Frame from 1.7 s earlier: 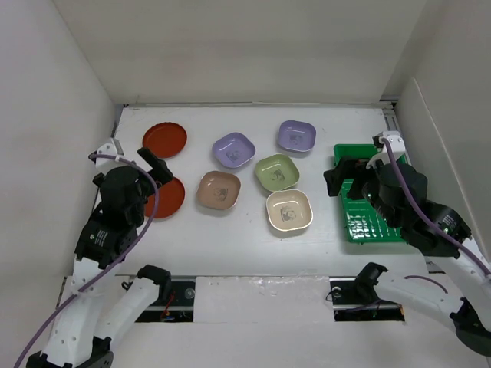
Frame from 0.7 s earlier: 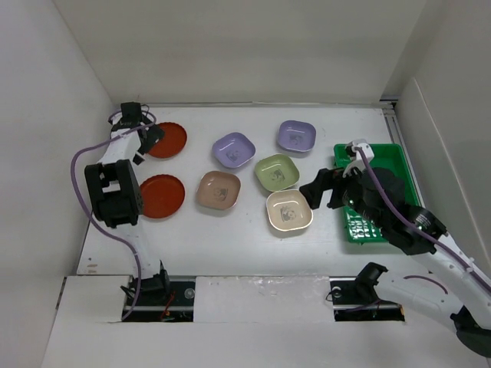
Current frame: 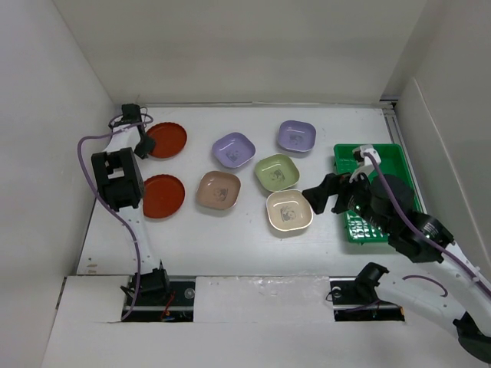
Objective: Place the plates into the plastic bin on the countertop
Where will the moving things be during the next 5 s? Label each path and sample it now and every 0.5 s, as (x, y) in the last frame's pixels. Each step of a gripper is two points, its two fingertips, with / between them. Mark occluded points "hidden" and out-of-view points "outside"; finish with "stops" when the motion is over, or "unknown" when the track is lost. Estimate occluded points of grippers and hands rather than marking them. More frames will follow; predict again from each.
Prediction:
round red plate: (165, 140) (201, 108) (234, 102) (251, 129) (253, 138) (290, 144) (350, 153) (372, 166) (366, 176) (366, 176) hidden
robot's left gripper: (147, 156)/(150, 152) (144, 128)/(145, 127) (217, 117)/(218, 116) (221, 130)/(221, 130) (229, 136)/(230, 136) (213, 138)/(242, 133) (184, 148)/(212, 136) (181, 165)/(208, 152) (175, 179)/(197, 160) (177, 231)/(187, 206) (166, 222)/(169, 196)
robot's right gripper: (303, 190)/(327, 183) (296, 188)/(320, 181) (288, 144)/(313, 143) (288, 133)/(307, 131) (277, 141)/(286, 141) (294, 139)/(294, 139) (386, 168)/(386, 168) (385, 186)/(386, 186) (385, 158)/(398, 180) (330, 152)/(350, 163) (303, 168)/(324, 171)

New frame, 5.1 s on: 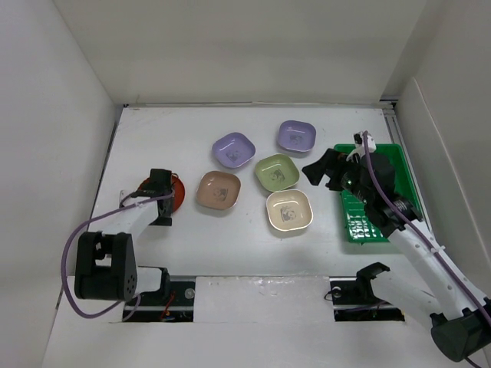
round red plate: (161, 194) (164, 183) (191, 169) (239, 152) (252, 154) (285, 149) (341, 157) (373, 168) (368, 174) stops
robot's left gripper: (167, 217)/(169, 196) (164, 203)/(164, 202) (156, 161)/(156, 160) (214, 155)/(215, 155) (225, 160)/(225, 160) (213, 159)/(237, 153) (198, 164)/(223, 155) (198, 166)/(223, 157) (192, 168)/(217, 157) (183, 198)/(206, 183) (182, 198)/(204, 182)
robot's right gripper: (303, 168)/(325, 171) (308, 166)/(329, 169) (300, 170)/(320, 167) (280, 144)/(302, 136) (278, 151)/(293, 148) (290, 149)/(290, 149) (393, 176)/(393, 176) (390, 187)/(390, 187) (383, 159)/(396, 180) (315, 155)/(337, 162) (238, 188)/(261, 185)

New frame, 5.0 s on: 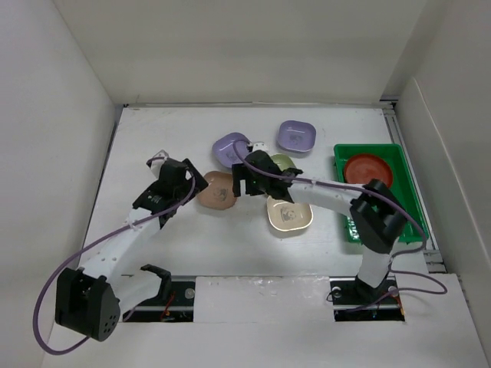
square brown plate: (217, 190) (212, 201) (221, 191) (342, 158) (366, 167) (369, 173) stops
square cream plate: (289, 210) (289, 210) (289, 210) (289, 210) (289, 210) (289, 210) (289, 210) (283, 211) (276, 203) (334, 171) (374, 157)
robot's left gripper: (181, 196)/(203, 180) (161, 172)/(186, 155) (152, 174)/(177, 156) (158, 176)/(185, 162) (162, 176)/(188, 163) (162, 176)/(189, 163) (163, 176)/(189, 164) stops
robot's right gripper: (235, 189)/(258, 185) (236, 192)/(240, 191) (234, 187)/(234, 187) (374, 155)/(374, 155) (390, 178)/(390, 178) (353, 149)/(374, 164) (299, 192)/(320, 193) (298, 212)/(304, 212) (279, 228)/(279, 228) (364, 164)/(364, 164) (392, 173)/(392, 173)

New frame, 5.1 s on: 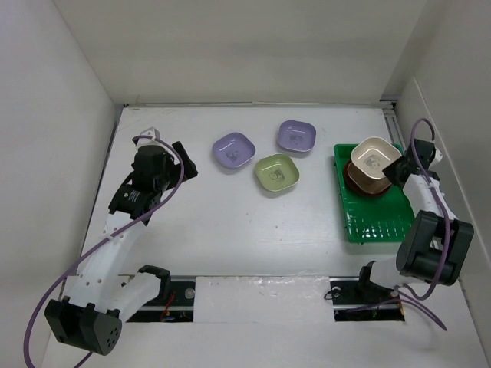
square cream plate: (376, 158) (372, 170) stops
square green plate: (277, 173) (277, 173) (277, 173) (279, 172) (281, 176) (281, 176) (276, 181) (311, 150) (358, 163) (372, 173) (373, 173)
robot's right gripper: (388, 174)/(388, 174) (379, 165)/(394, 182) (301, 153)/(319, 155) (282, 174)/(290, 173) (275, 177)/(290, 175) (301, 172)/(315, 173) (294, 180)/(294, 180) (331, 159)/(331, 159) (387, 182)/(387, 182) (384, 172)/(394, 189) (329, 156)/(346, 164)

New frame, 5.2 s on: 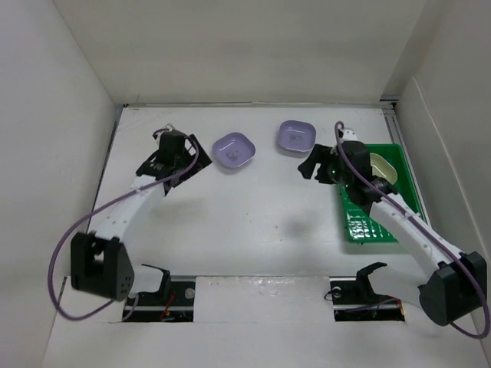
square purple plate: (234, 150) (234, 150) (238, 152) (257, 166) (266, 185) (332, 162) (368, 162) (375, 170) stops
robot's left gripper: (186, 175)/(209, 160) (210, 155)/(224, 145) (215, 160)/(216, 160) (231, 163)/(232, 163) (237, 179)/(239, 179) (216, 169)/(245, 166) (210, 174)/(239, 171) (212, 177)/(241, 175) (233, 167)/(260, 163) (267, 147)/(290, 141) (275, 143)/(281, 141)
robot's right gripper: (300, 167)/(318, 170) (293, 190)/(312, 189) (293, 190)/(312, 189) (282, 177)/(302, 173) (275, 183)/(279, 182) (339, 164)/(339, 164) (398, 178)/(398, 178) (385, 164)/(399, 183) (345, 148)/(366, 161) (339, 175)/(362, 183) (335, 185)/(358, 189)

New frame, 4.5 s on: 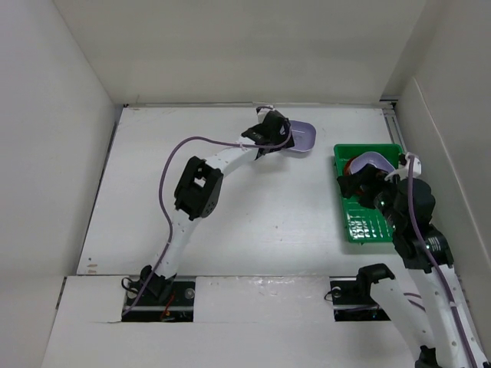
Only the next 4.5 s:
square purple plate: (296, 136) (296, 136) (282, 148) (280, 167) (277, 172) (309, 159) (354, 155) (376, 163) (373, 170) (373, 171)
robot's left gripper: (267, 148)/(289, 142) (274, 144)/(280, 142) (266, 150)/(267, 150) (260, 163)/(260, 163) (252, 172)/(253, 172) (231, 169)/(262, 164) (187, 185)/(218, 179) (184, 190)/(215, 186) (181, 189)/(212, 184) (151, 181)/(182, 167)
robot's right gripper: (339, 177)/(362, 184) (335, 185)/(358, 189) (331, 185)/(353, 188) (296, 173)/(316, 177) (286, 171)/(301, 175) (314, 163)/(314, 163) (394, 163)/(394, 163) (394, 171)/(396, 173) (380, 141)/(400, 160) (349, 154)/(378, 159)

